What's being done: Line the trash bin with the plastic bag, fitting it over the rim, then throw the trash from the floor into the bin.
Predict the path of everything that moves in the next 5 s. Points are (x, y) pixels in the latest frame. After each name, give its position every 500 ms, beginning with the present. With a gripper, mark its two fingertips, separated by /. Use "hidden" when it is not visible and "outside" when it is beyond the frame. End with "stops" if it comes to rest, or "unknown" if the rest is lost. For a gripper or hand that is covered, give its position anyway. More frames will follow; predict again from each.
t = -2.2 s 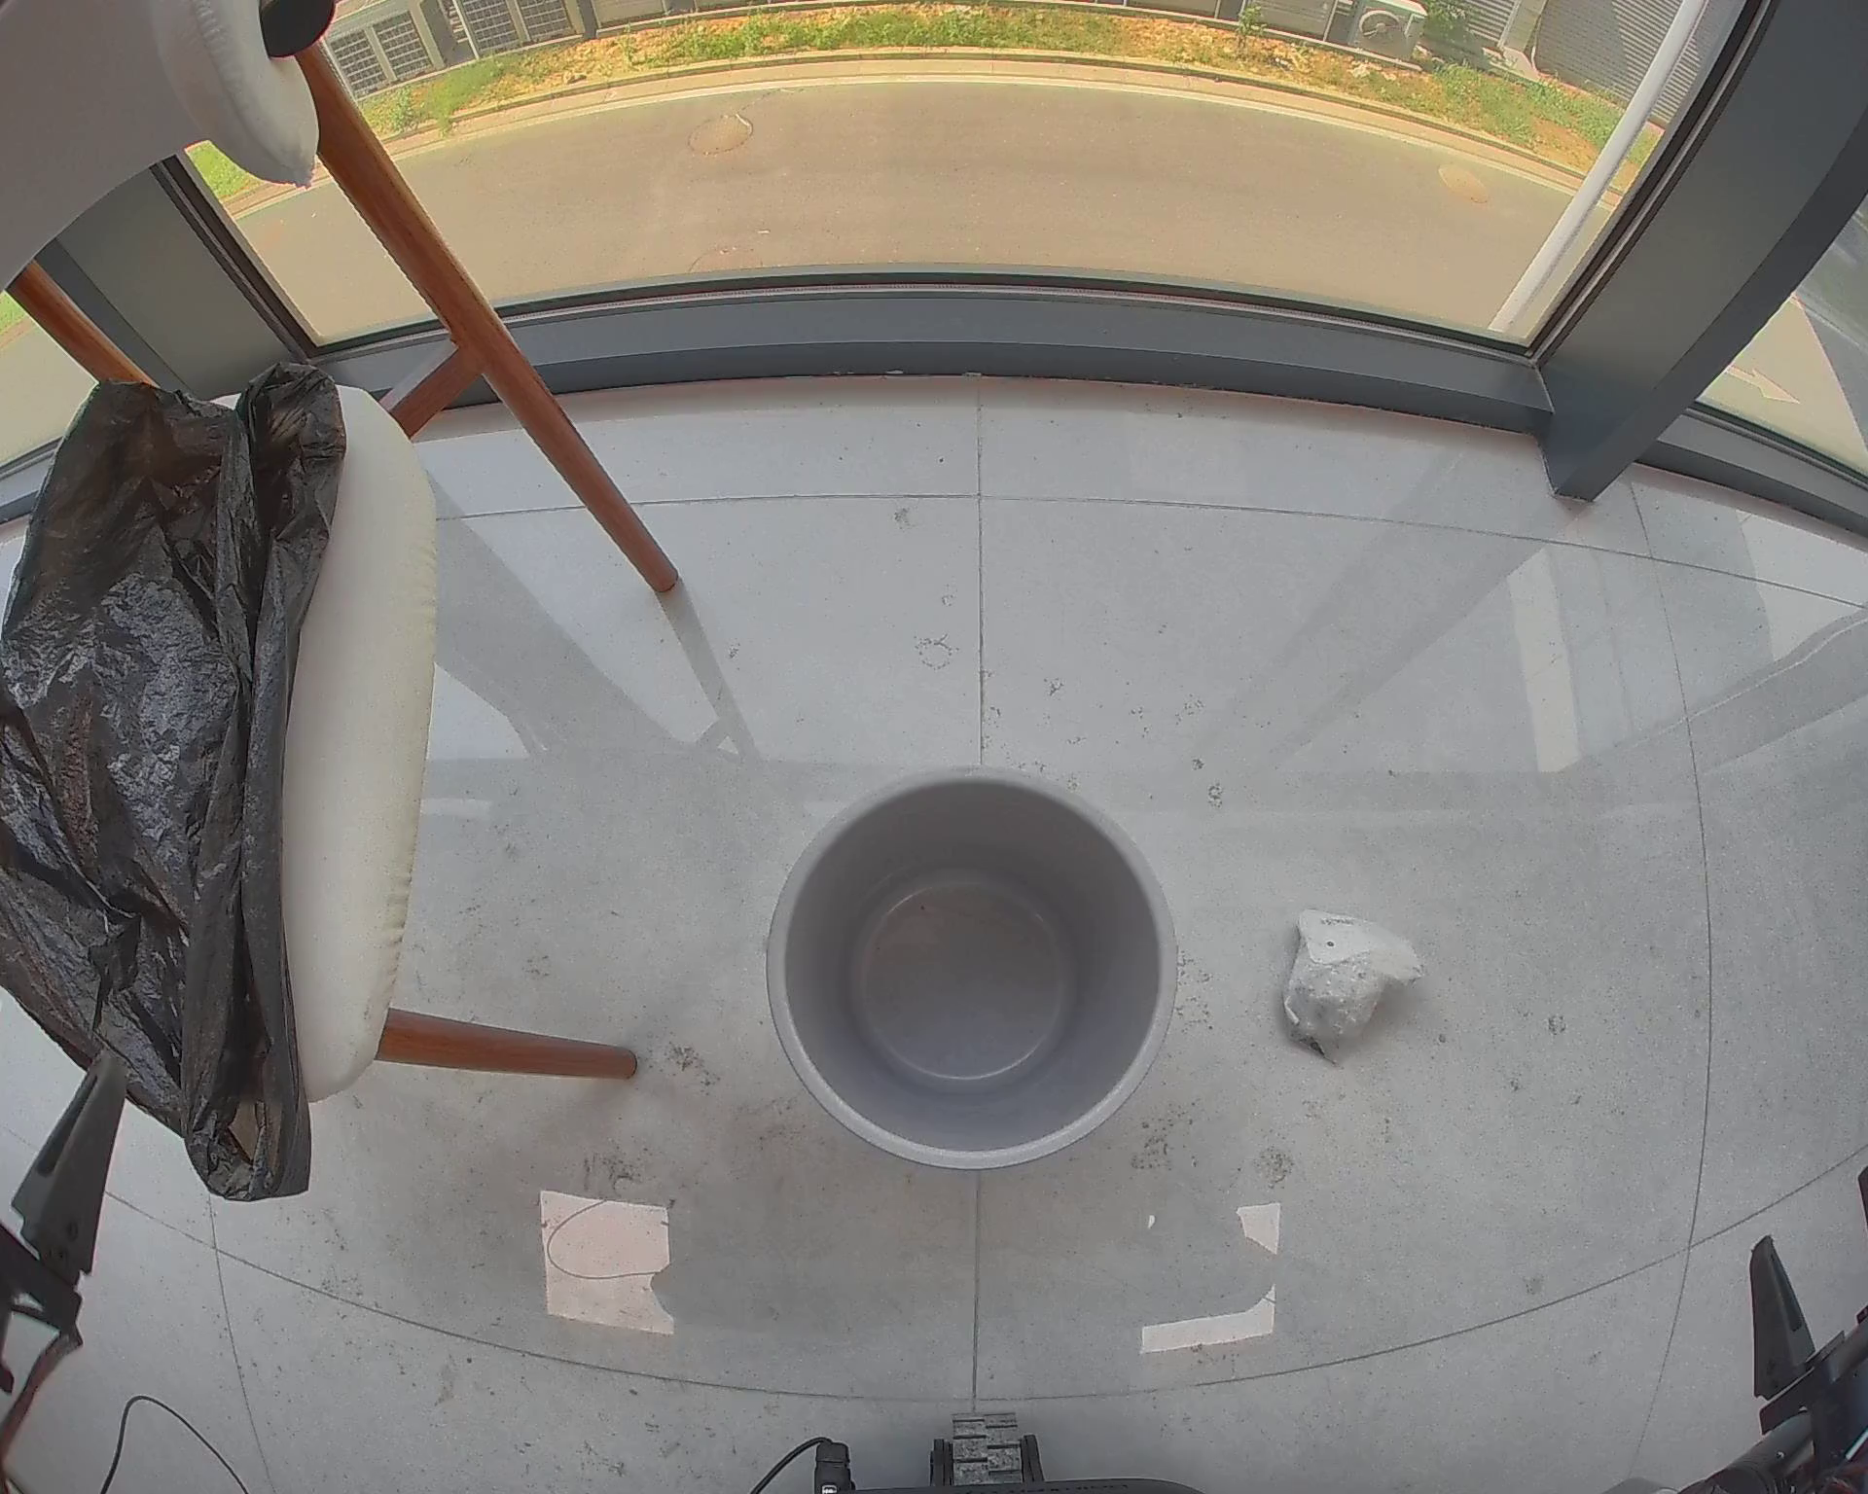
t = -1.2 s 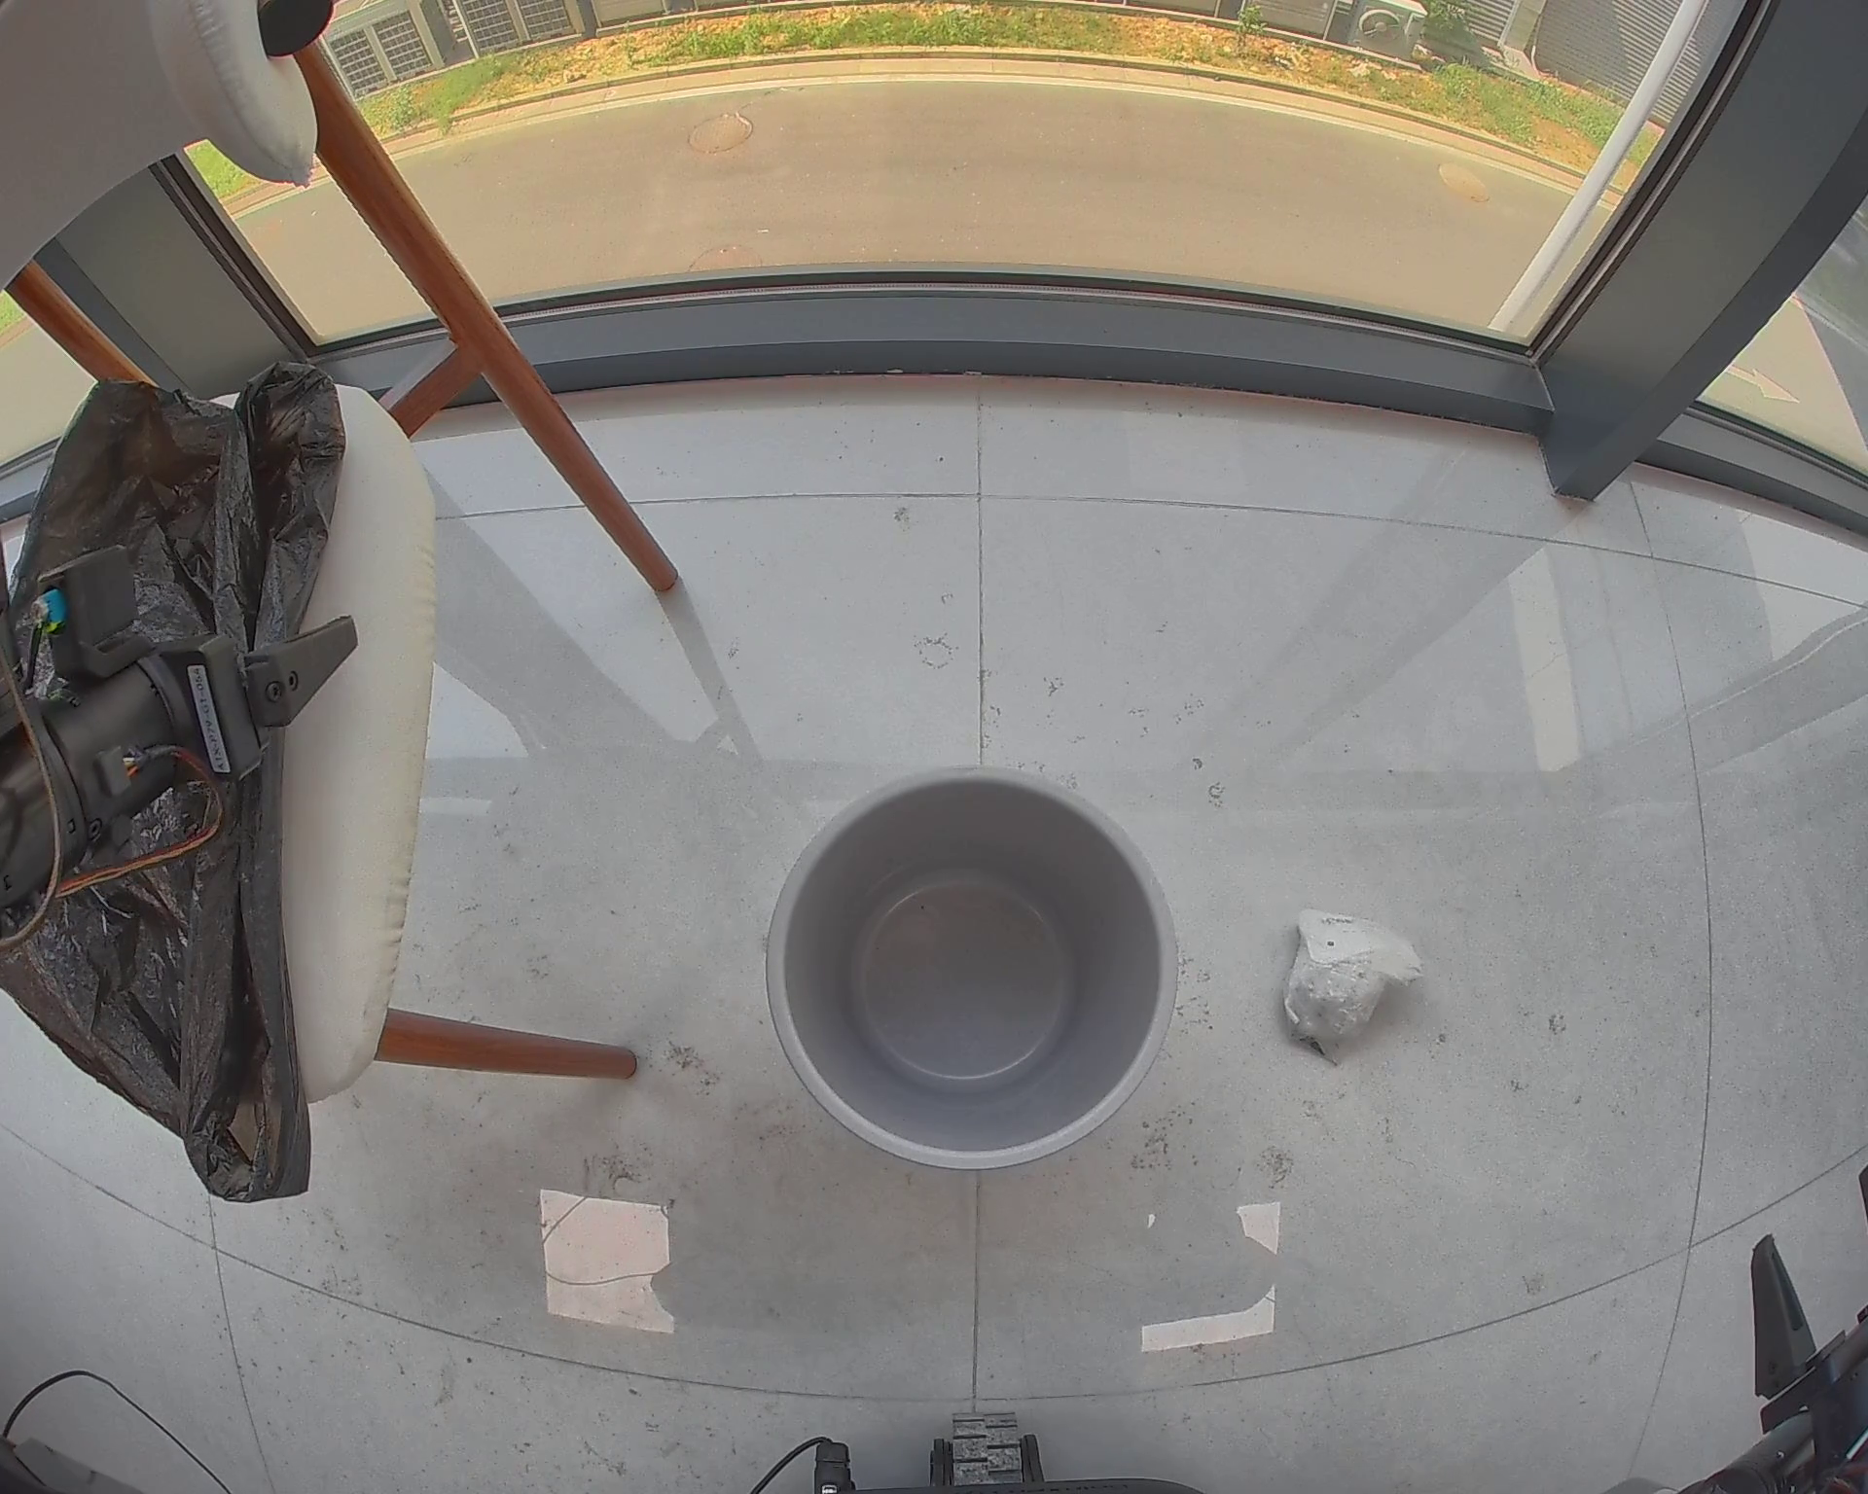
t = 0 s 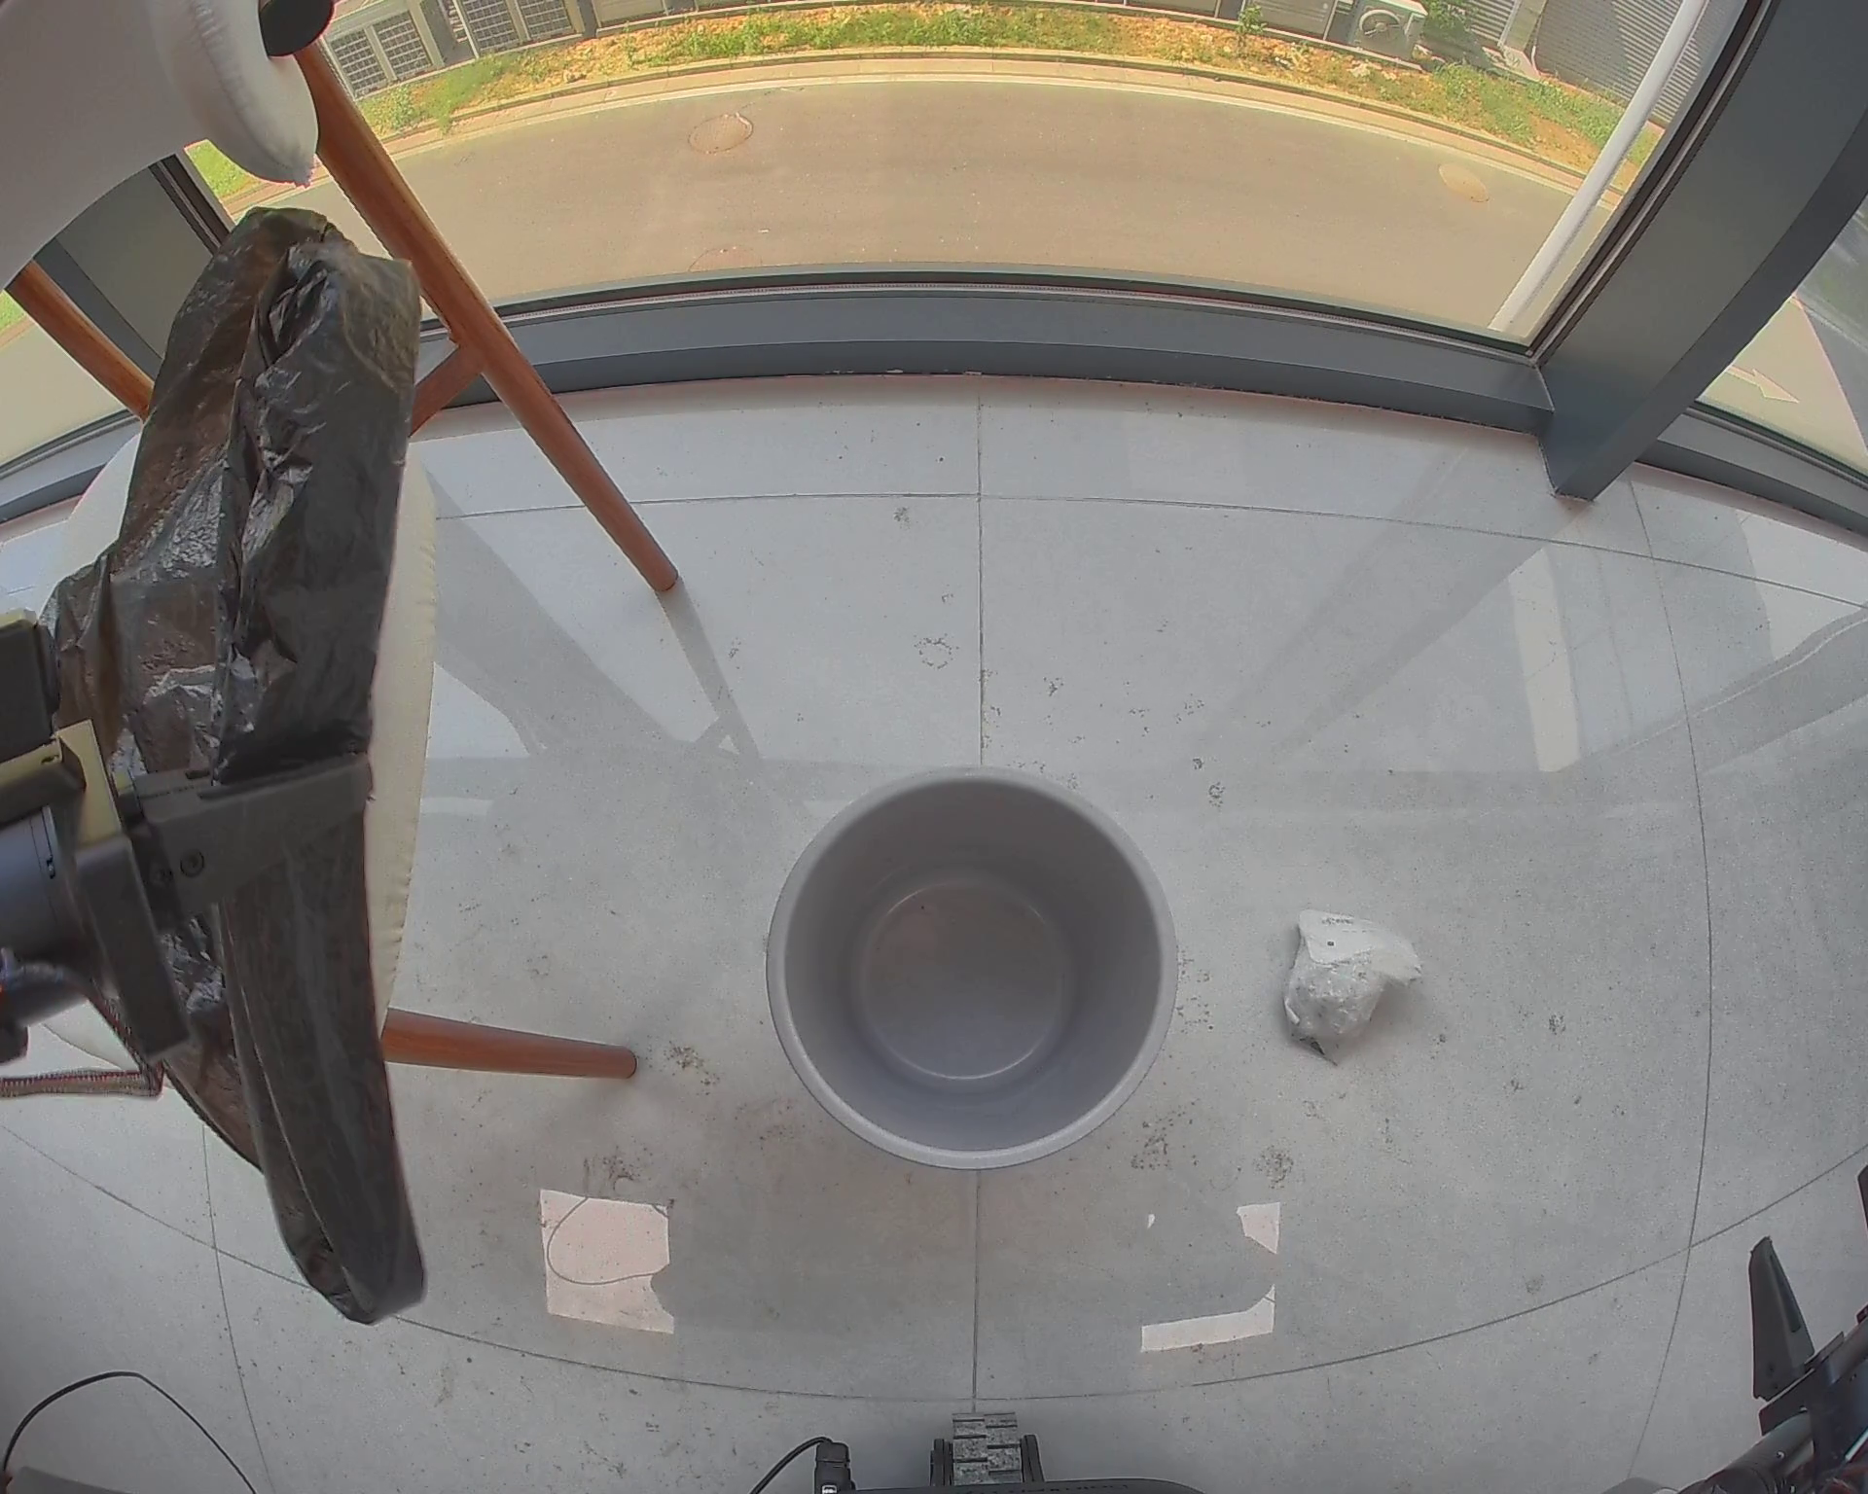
black plastic bag: (257, 715) (617, 759) (1094, 832) (1094, 875) (986, 852) (998, 846) (996, 856) (991, 858) (989, 860) (986, 864) (989, 890)
robot's left gripper: (361, 774)/(369, 779) (849, 997)/(860, 1014) (1143, 1097)/(1154, 1111) (1013, 1095)/(1022, 1106) (869, 956)/(877, 966) (941, 942)/(950, 953) (958, 963)/(967, 973) (957, 966)/(966, 977) (943, 954)/(952, 964) stops
robot's right gripper: (1763, 1242)/(1862, 1178) (1756, 1250)/(1856, 1180) (1782, 1228)/outside (1811, 1135)/(1856, 1045) (1633, 780)/(1672, 782) (1234, 706)/(1384, 733) (983, 645)/(1181, 672) (894, 643)/(1105, 665) (954, 794)/(1157, 779) (961, 753)/(1163, 738) (1026, 764)/(1079, 760)

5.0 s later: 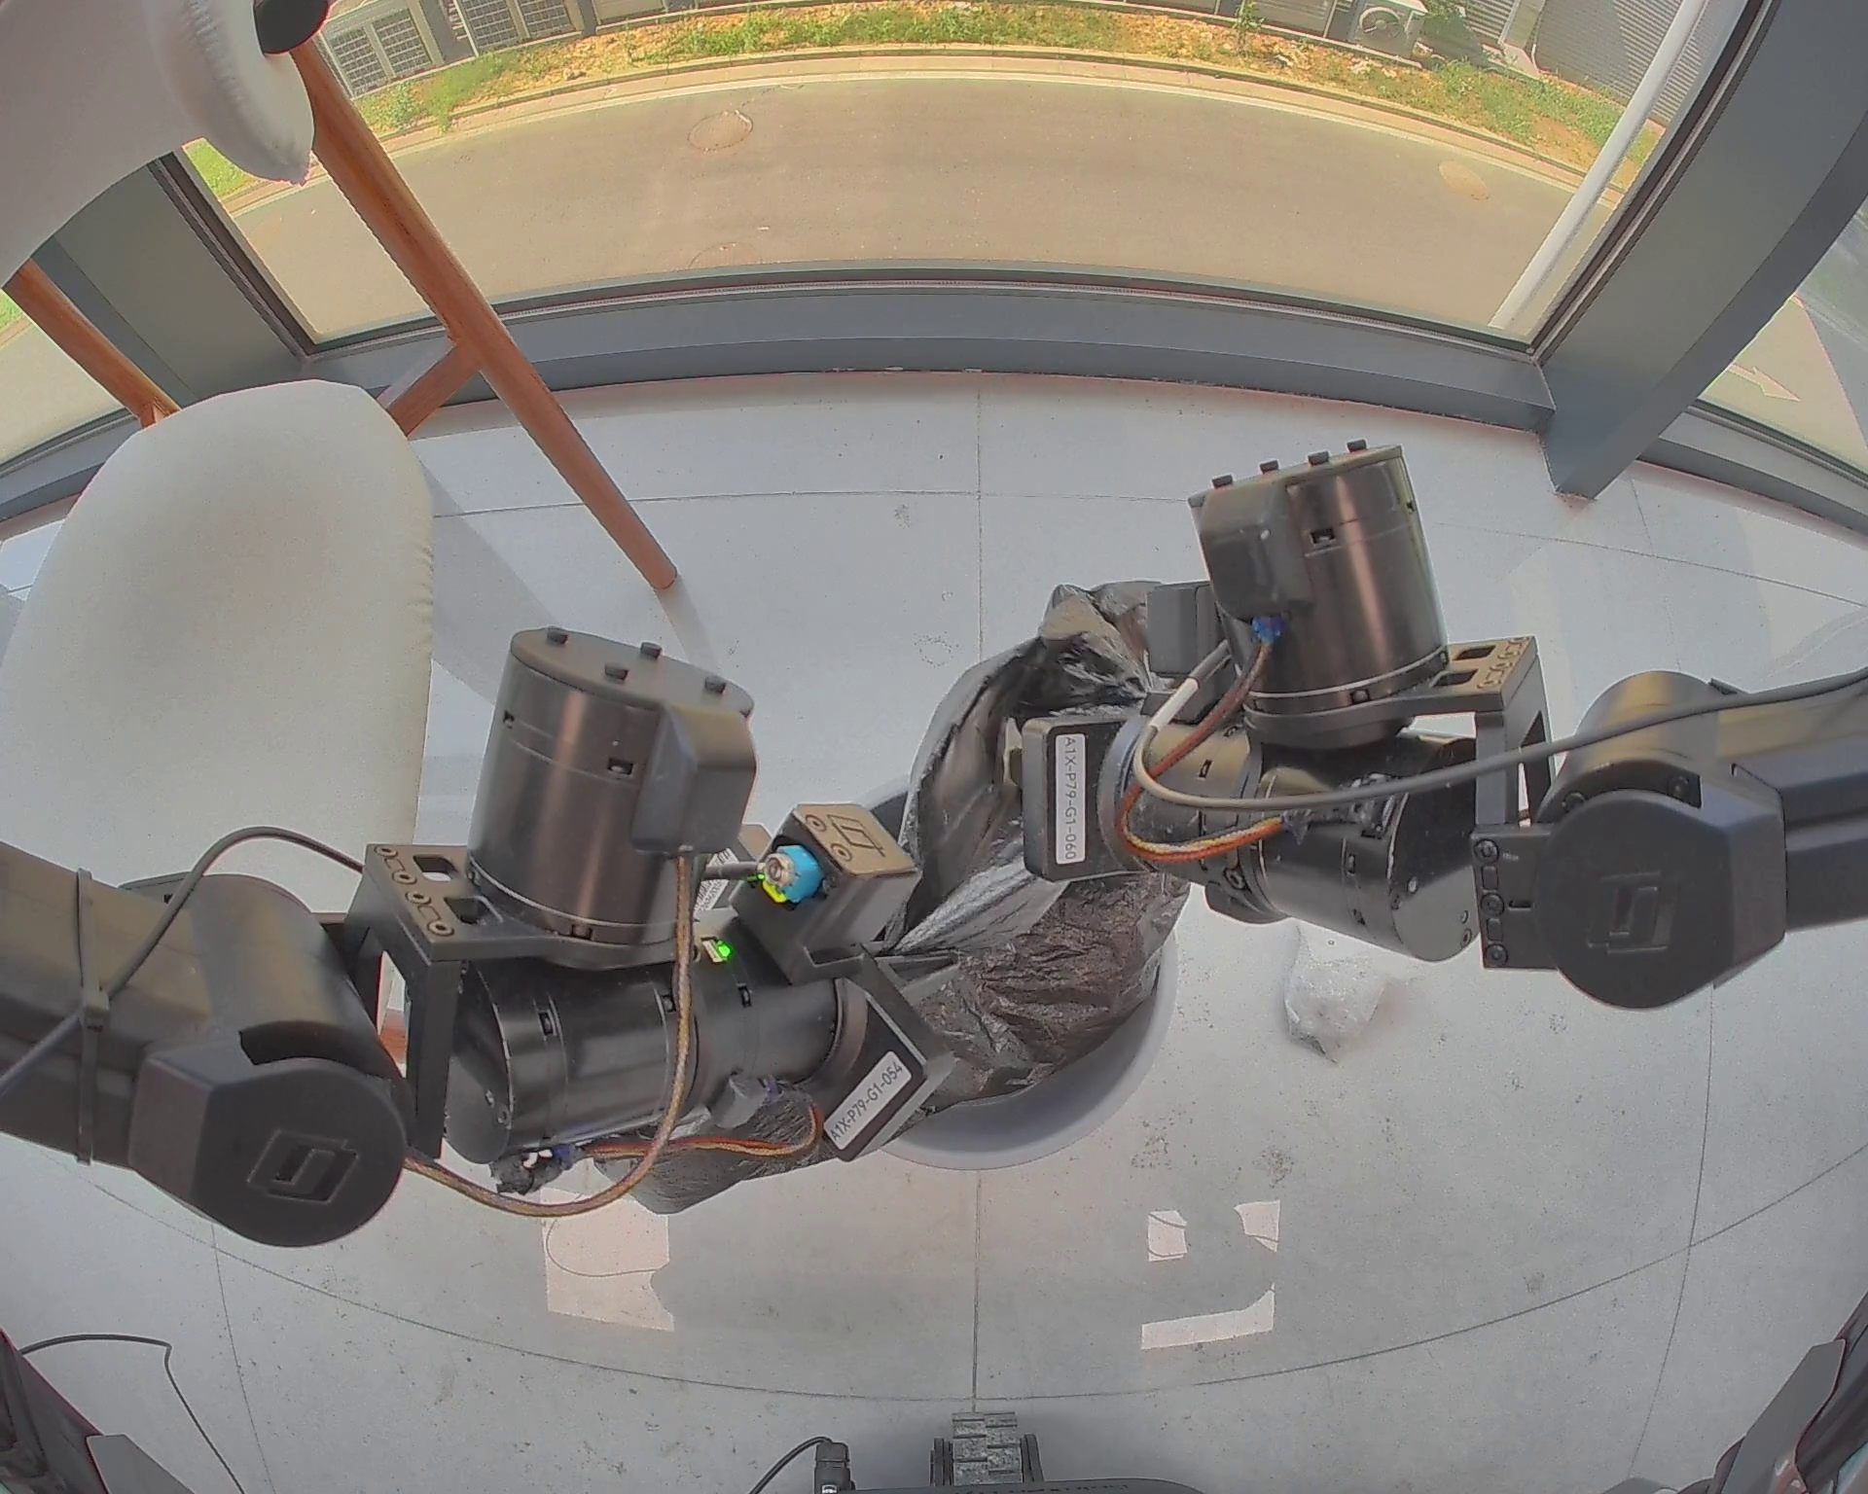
black plastic bag: (989, 890) (996, 912) (994, 919) (992, 921) (1000, 913) (996, 915) (981, 929) (954, 967) (927, 1006) (929, 1011) (950, 995)
robot's left gripper: (938, 956)/(947, 966) (946, 1007)/(955, 1016) (932, 970)/(942, 977) (834, 961)/(961, 1057) (794, 824)/(969, 922) (777, 905)/(936, 996) (821, 984)/(828, 988) (755, 1000)/(762, 1004) (694, 1101)/(701, 1105) (724, 1031)/(731, 1036) (818, 930)/(826, 933)
robot's right gripper: (1026, 764)/(1079, 760) (1069, 787)/(1078, 787) (1075, 791)/(1084, 790) (1081, 806)/(1089, 805) (1083, 800)/(1092, 799) (1098, 784)/(1106, 783) (1106, 848)/(1115, 847) (1061, 905)/(1069, 905) (1018, 1026)/(1026, 1026) (1088, 1022)/(1095, 1023) (1173, 915)/(1180, 915)

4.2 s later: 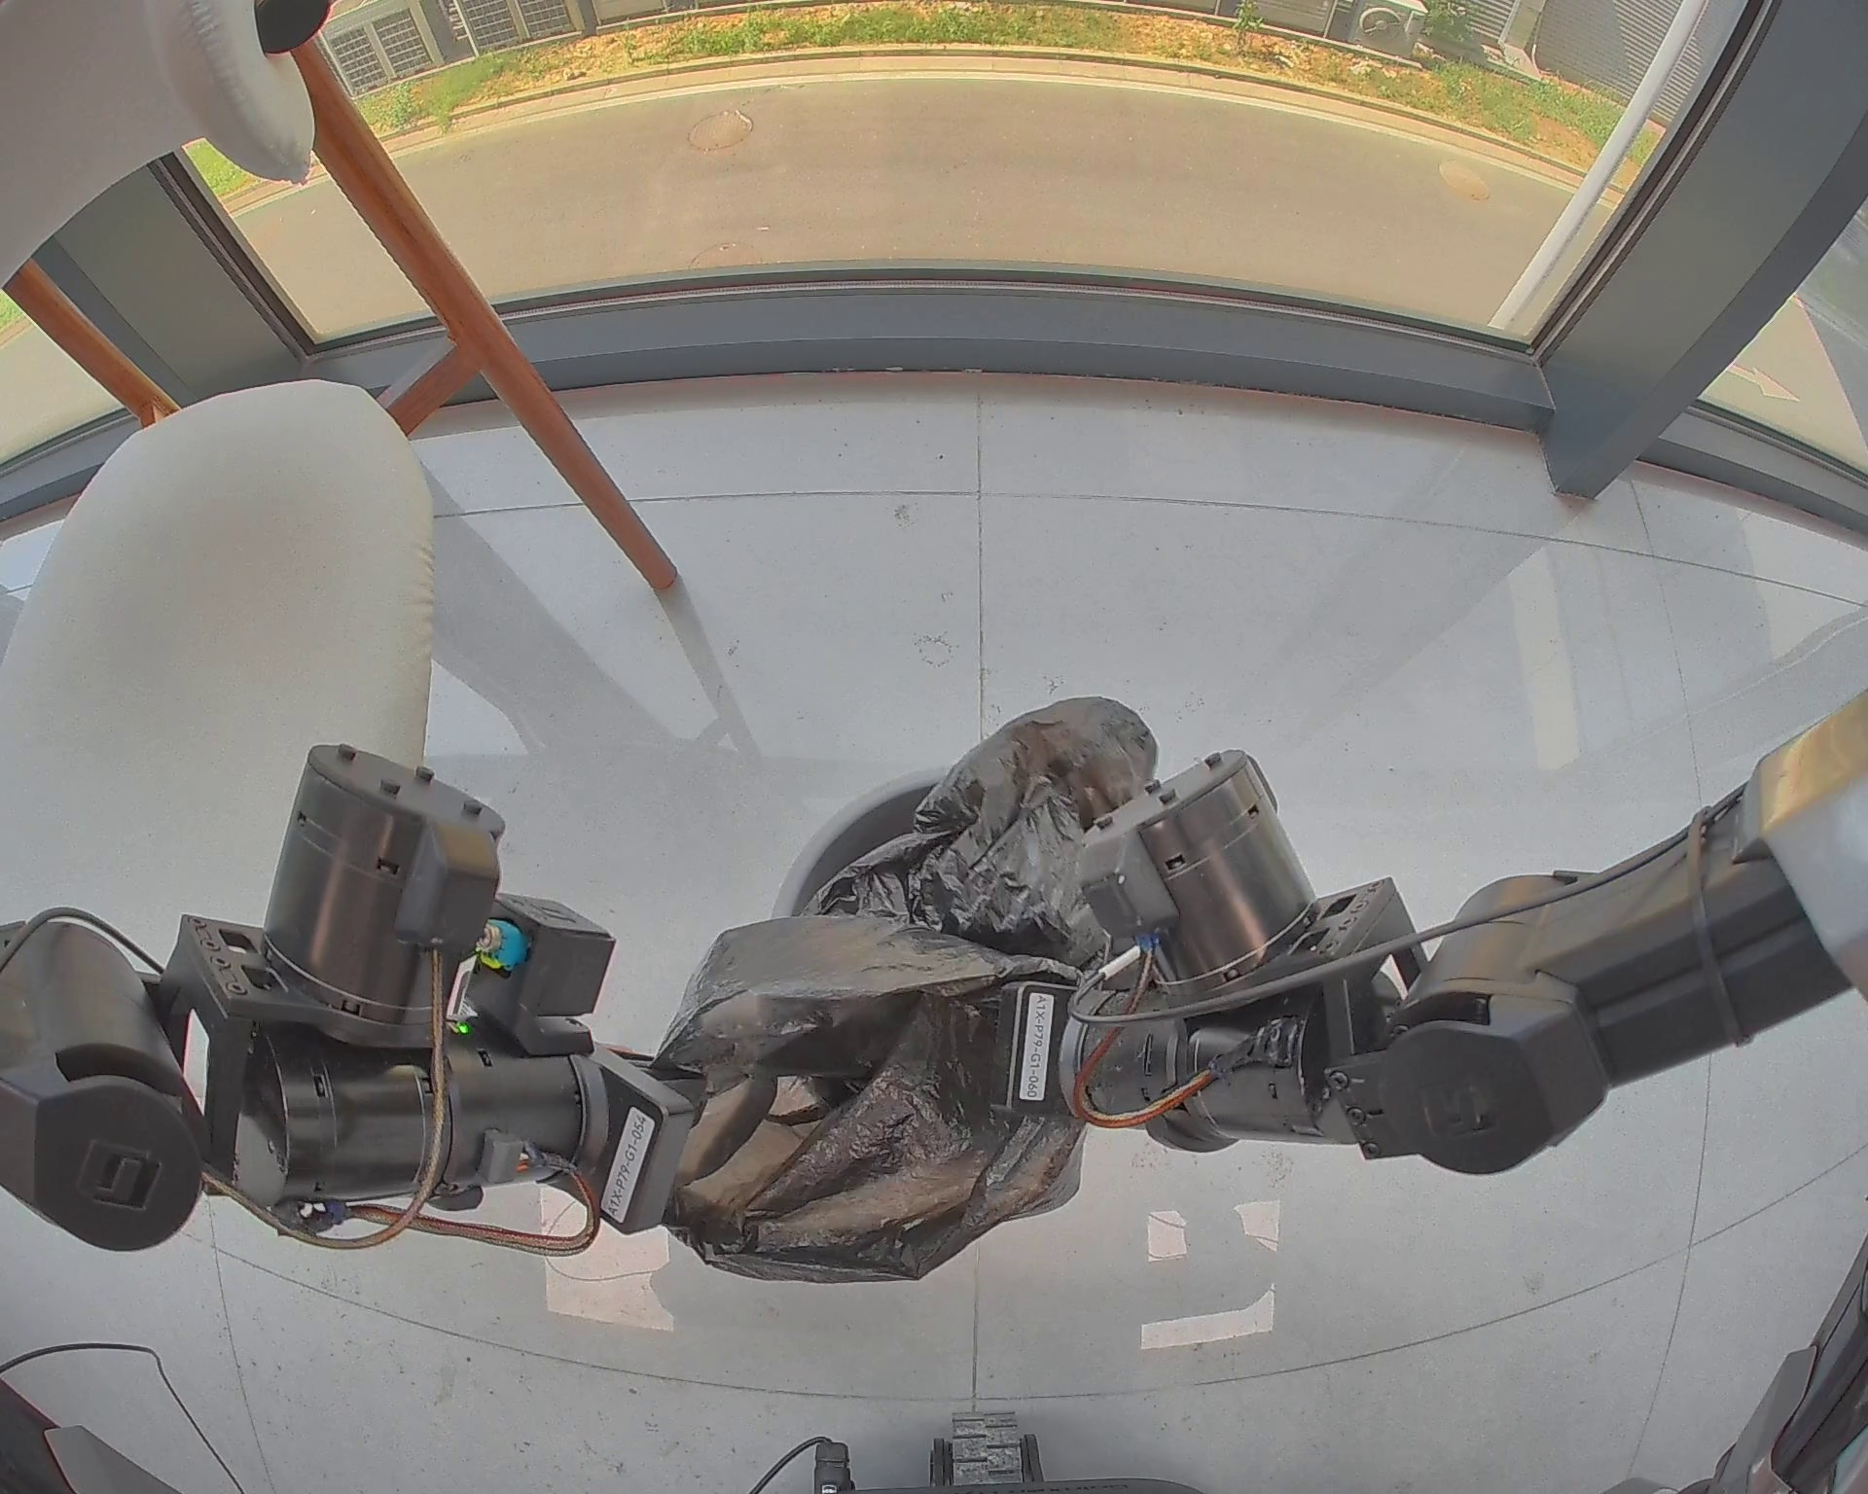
black plastic bag: (916, 1021) (937, 1005) (958, 988) (980, 978) (999, 993) (997, 1003) (977, 1045) stops
robot's left gripper: (691, 1086)/(699, 1091) (766, 977)/(774, 981) (828, 933)/(835, 936) (822, 985)/(830, 988) (813, 1071)/(820, 1075) (812, 1090)/(820, 1094) (808, 1091)/(815, 1095) (809, 1064)/(817, 1069) (814, 1052)/(821, 1056) (834, 1006)/(841, 1009) (834, 1029)/(841, 1033)
robot's right gripper: (1013, 1051)/(1021, 1051) (1143, 983)/(1150, 983) (1182, 943)/(1188, 943) (1045, 954)/(1182, 922) (1172, 664)/(1289, 685) (1117, 706)/(1128, 708) (1000, 927)/(1005, 927) (958, 969)/(964, 968) (1045, 734)/(1160, 738) (1200, 960)/(1312, 946) (1070, 795)/(1075, 794)

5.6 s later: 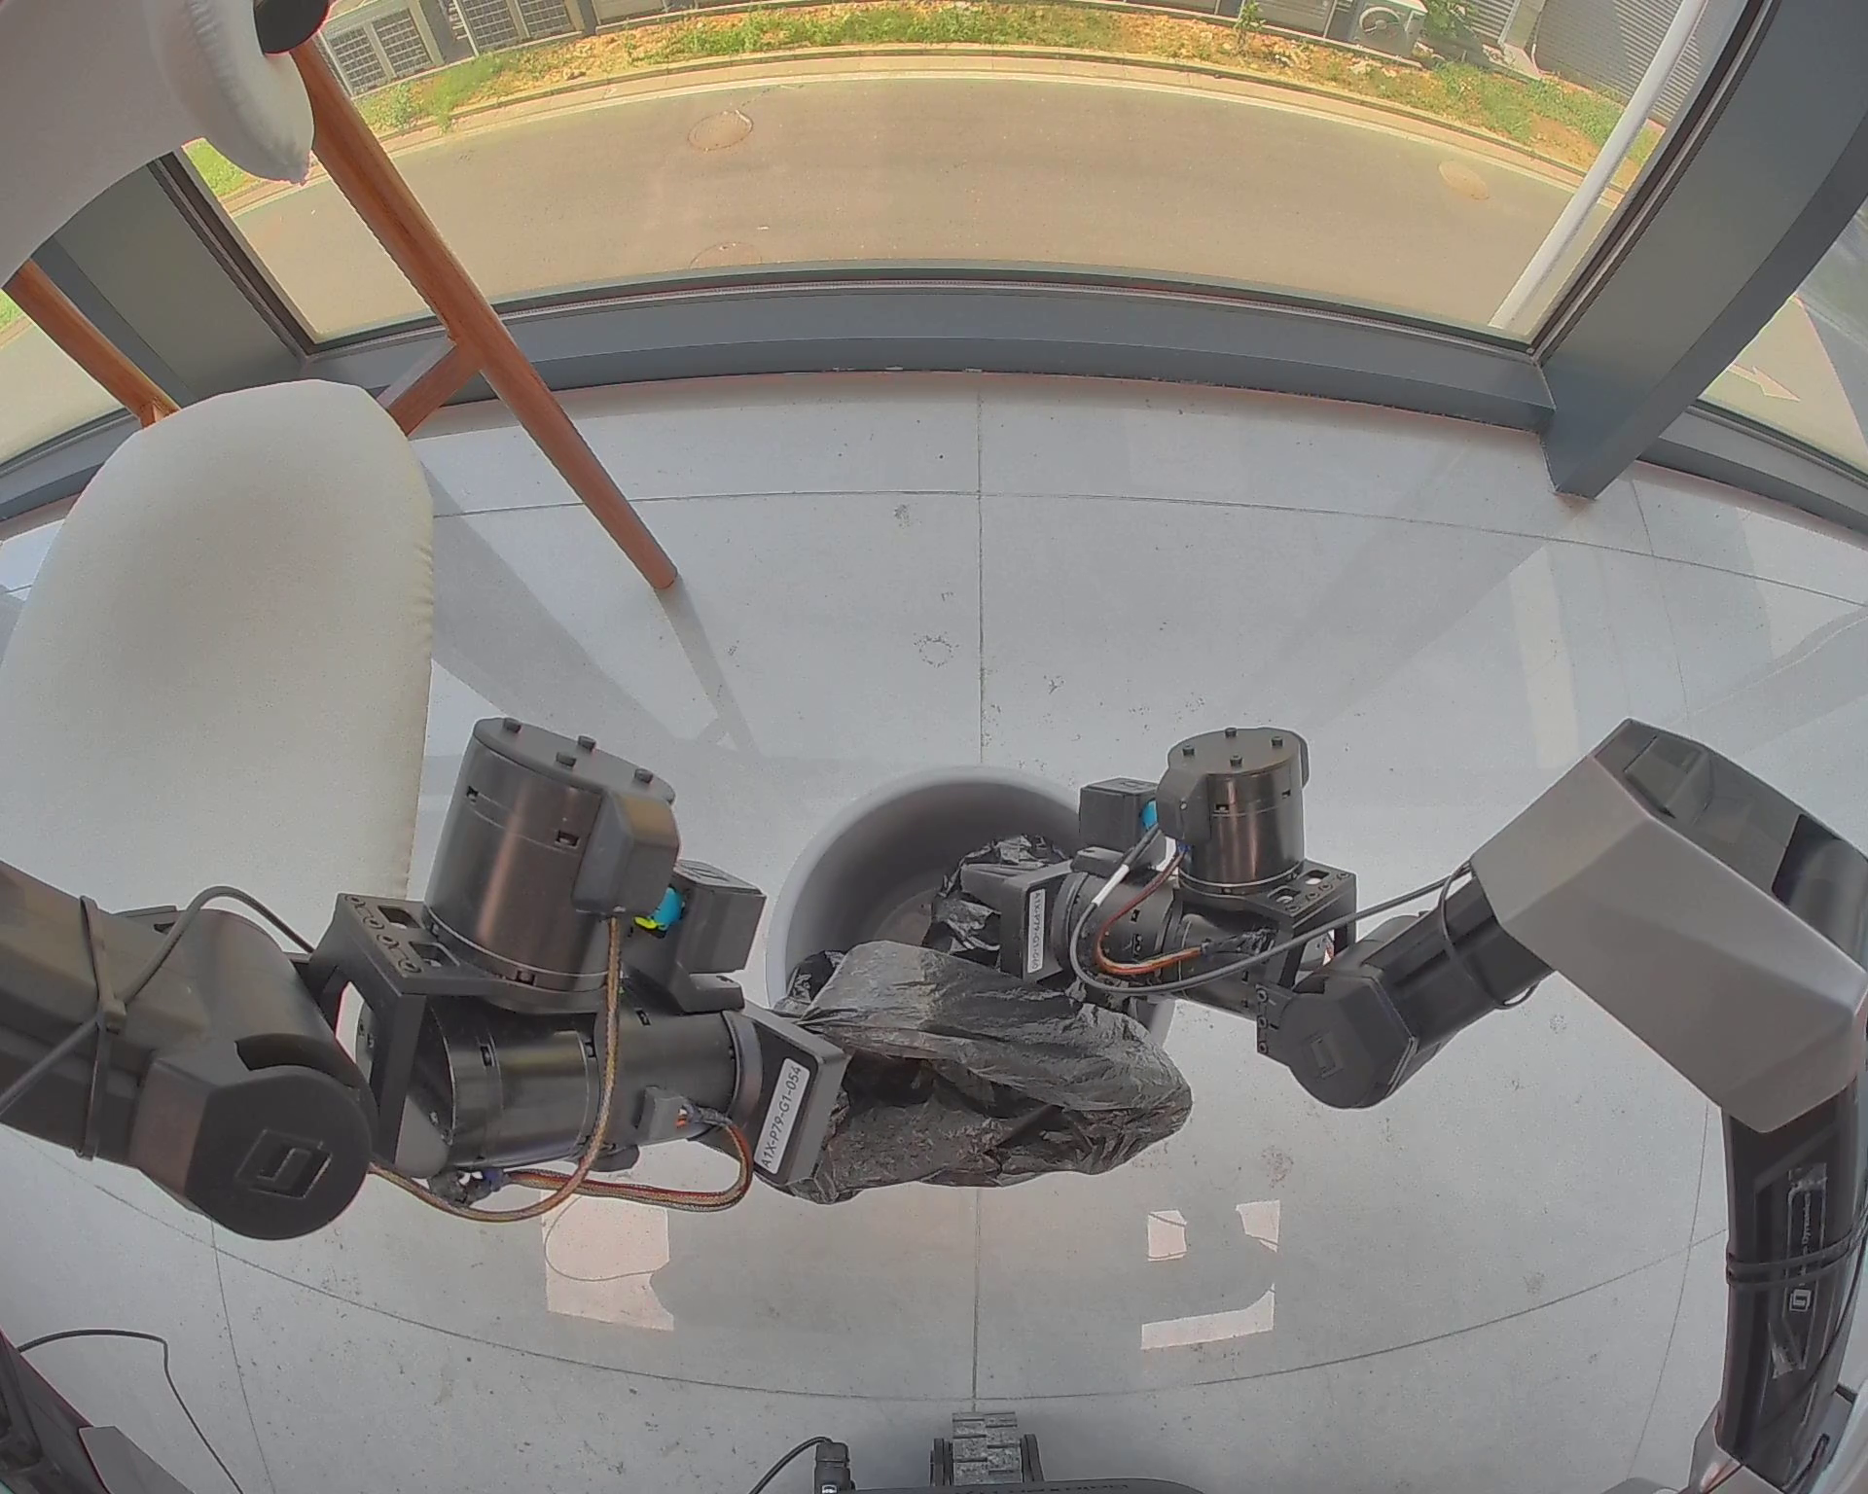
black plastic bag: (984, 1039) (970, 1022) (957, 1005) (951, 986) (950, 965) (953, 948) (975, 948) (997, 948) stops
robot's left gripper: (829, 1039)/(837, 1043) (828, 1037)/(836, 1041) (862, 917)/(870, 920) (937, 746)/(945, 748) (896, 675)/(904, 677) (900, 673)/(907, 674) (897, 674)/(904, 675) (903, 708)/(911, 709) (898, 741)/(905, 744) (858, 696)/(865, 697) (745, 725)/(897, 759)
robot's right gripper: (965, 878)/(970, 877) (988, 786)/(994, 786) (1176, 788)/(1290, 802) (1297, 945)/(1403, 932) (1197, 978)/(1315, 931) (1038, 973)/(1163, 922) (1101, 944)/(1106, 942) (1208, 839)/(1213, 838) (1159, 838)/(1260, 802) (1180, 817)/(1289, 773) (1195, 845)/(1304, 795)

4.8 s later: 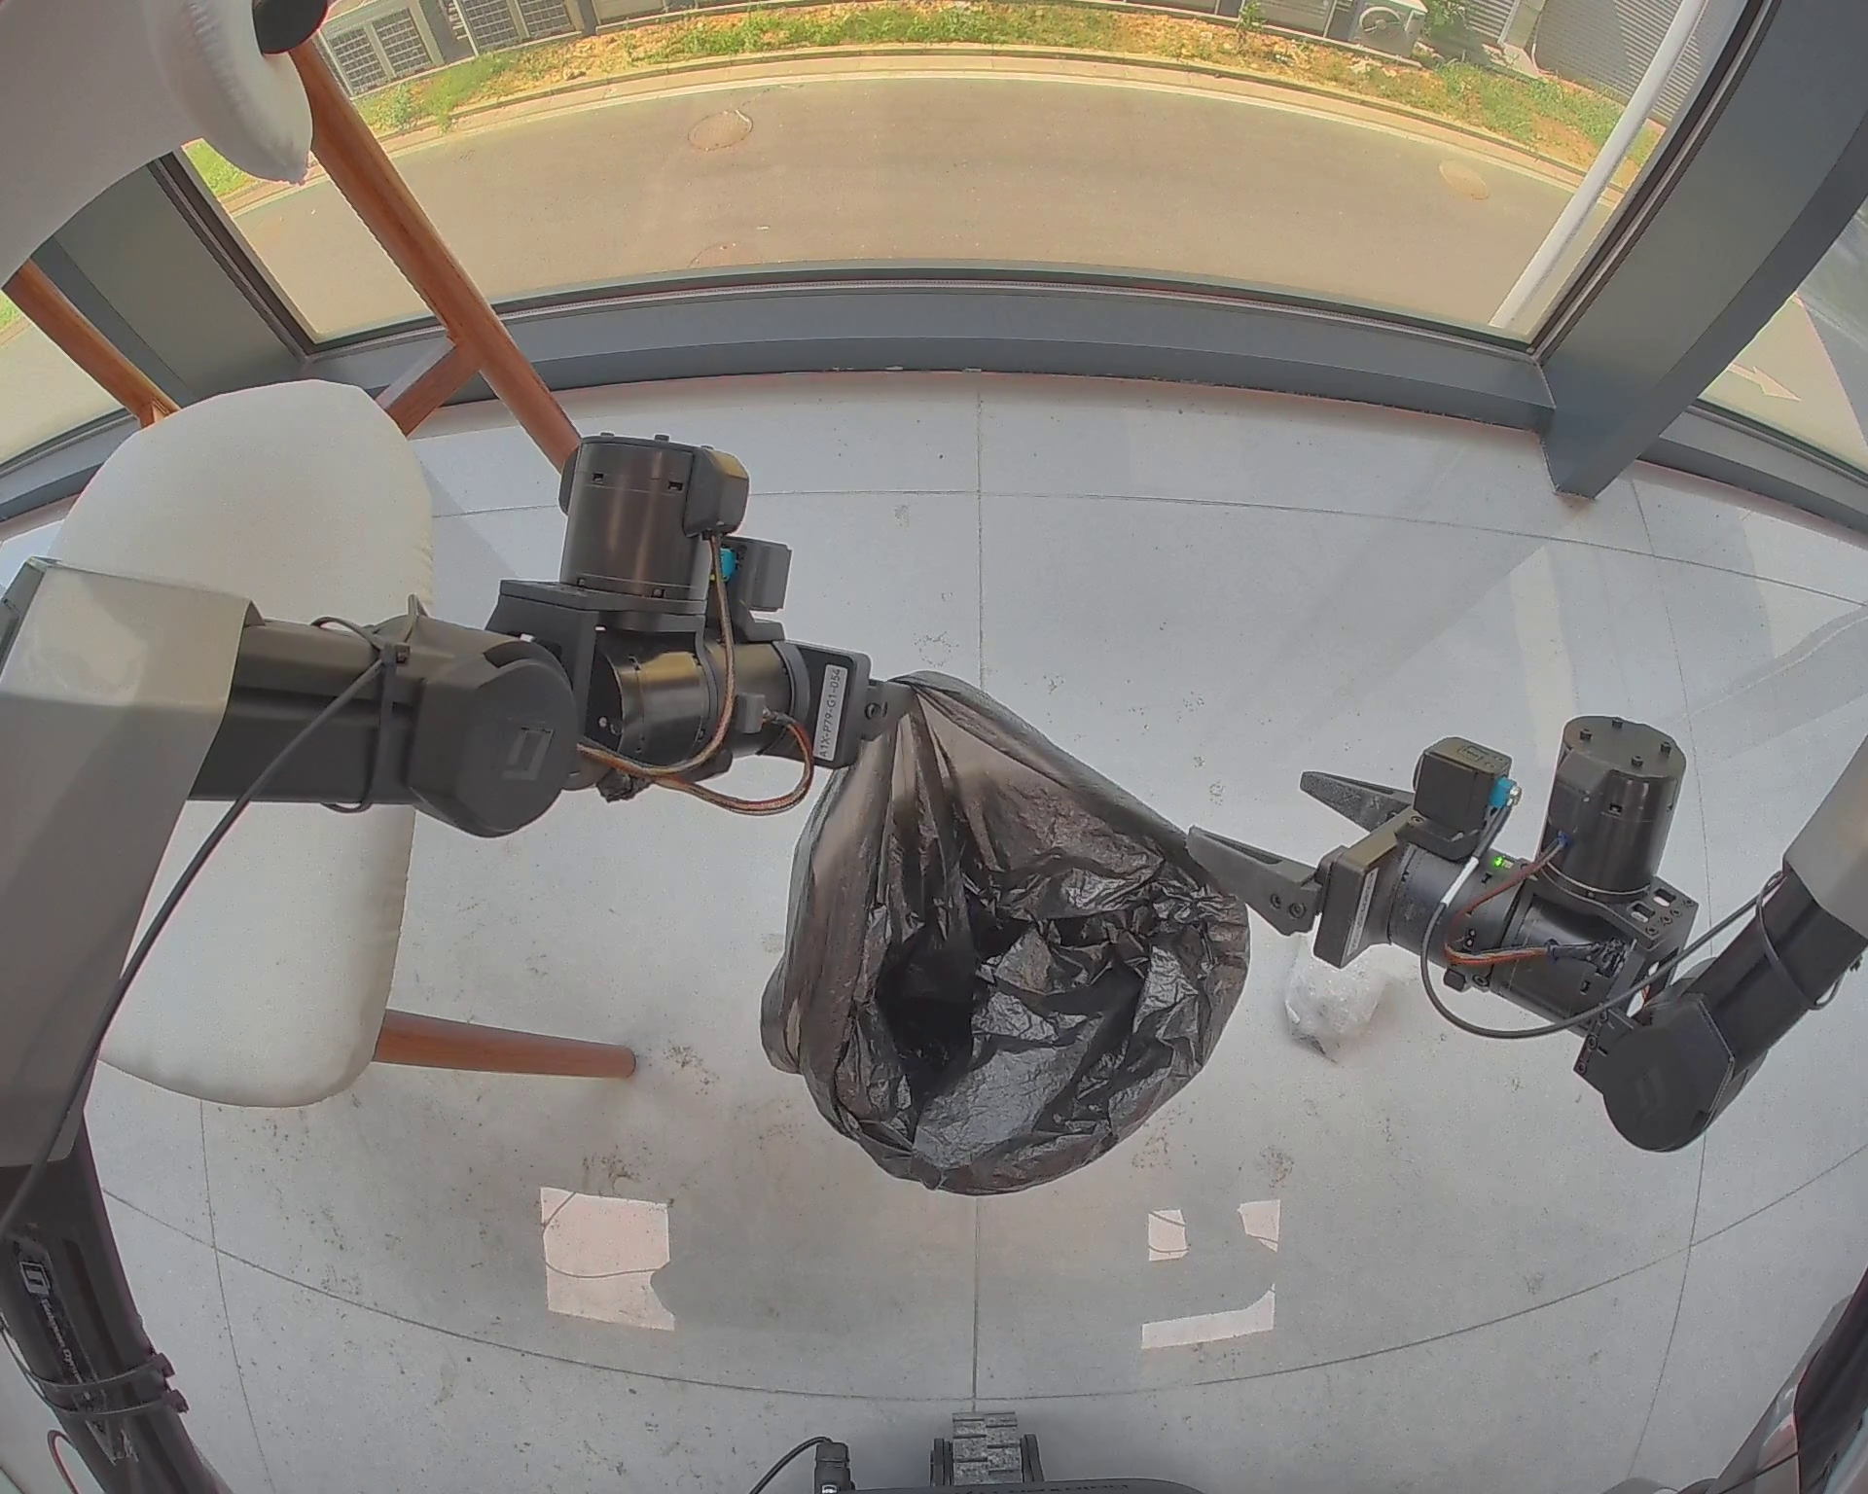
robot's left gripper: (776, 673)/(901, 699) (725, 829)/(876, 874) (754, 776)/(918, 826) (702, 722)/(872, 768) (694, 721)/(863, 768) (695, 742)/(863, 797) (685, 677)/(857, 731) (668, 704)/(840, 763) (658, 707)/(831, 767) (660, 719)/(833, 787) (660, 735)/(831, 807)
robot's right gripper: (1194, 837)/(1303, 788) (1191, 851)/(1302, 800) (1181, 903)/(1289, 852) (1179, 880)/(1190, 875) (1194, 791)/(1198, 789) (1240, 789)/(1338, 778) (1395, 870)/(1484, 870) (1368, 928)/(1452, 919) (1376, 946)/(1445, 921) (1379, 980)/(1440, 952) (1371, 972)/(1427, 946)

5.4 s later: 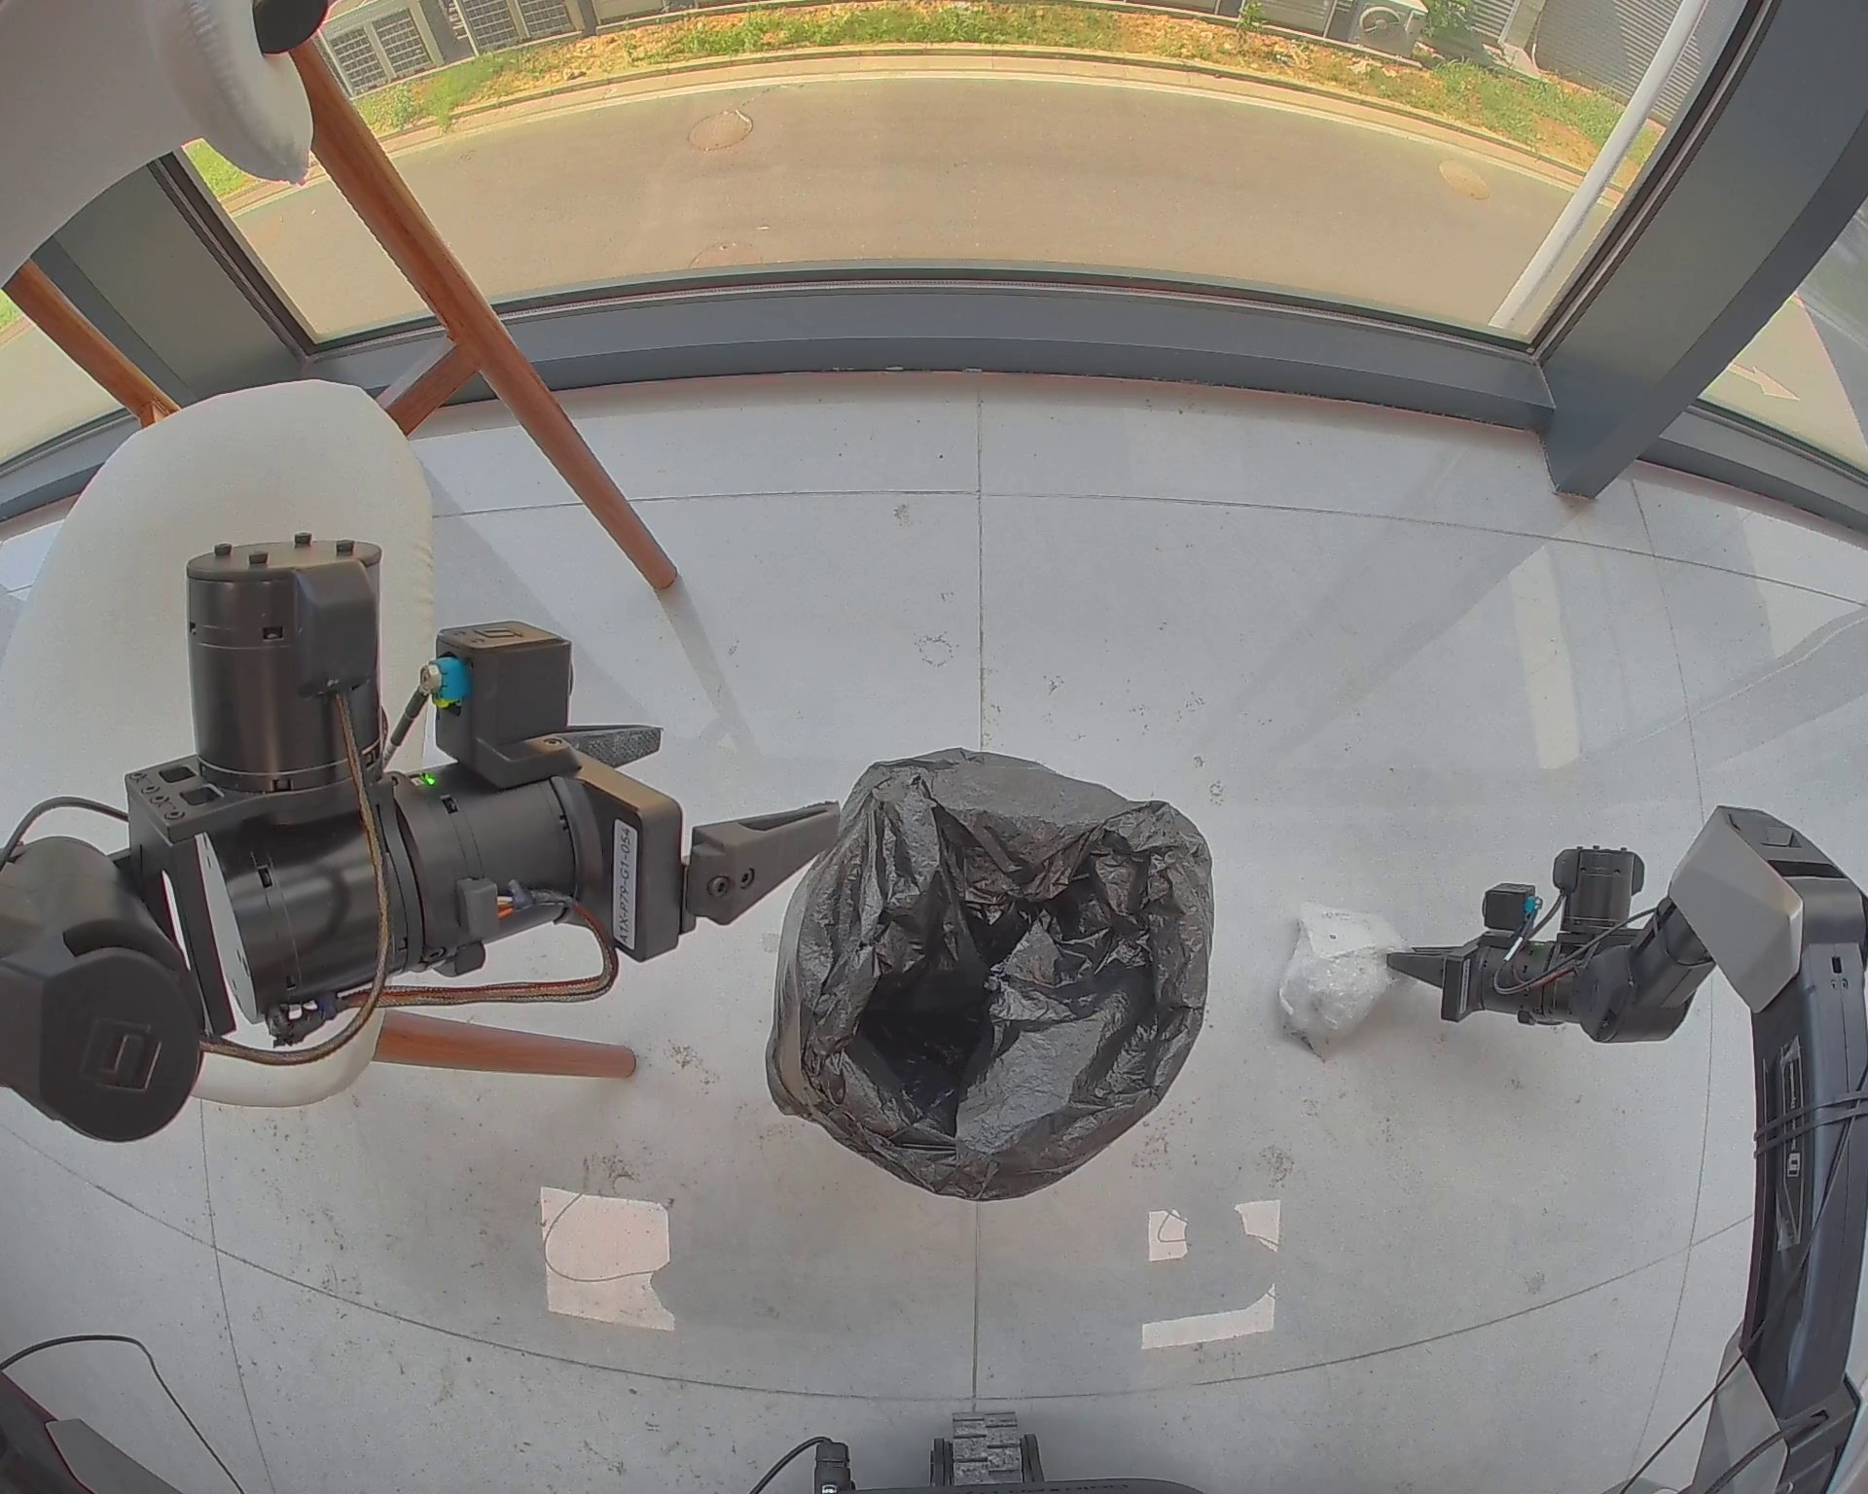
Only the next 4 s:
crumpled white trash: (1337, 975) (1306, 905) (1276, 835) (1215, 827) (1107, 912) (1042, 963) (1038, 963) (1029, 964) (1019, 966)
robot's left gripper: (658, 746)/(829, 818) (655, 750)/(825, 823) (645, 732)/(817, 809) (592, 703)/(766, 776) (531, 714)/(703, 788) (343, 741)/(496, 789) (64, 910)/(184, 932) (64, 1190)/(183, 1264) (83, 1252)/(211, 1311)
robot's right gripper: (1395, 960)/(1399, 958) (1409, 937)/(1413, 935) (1455, 804)/(1458, 802) (1276, 811)/(1281, 807) (1162, 925)/(1217, 885) (1356, 843)/(1445, 810) (1698, 827)/(1777, 797) (1746, 1198)/(1846, 1127) (1747, 1245)/(1851, 1178)

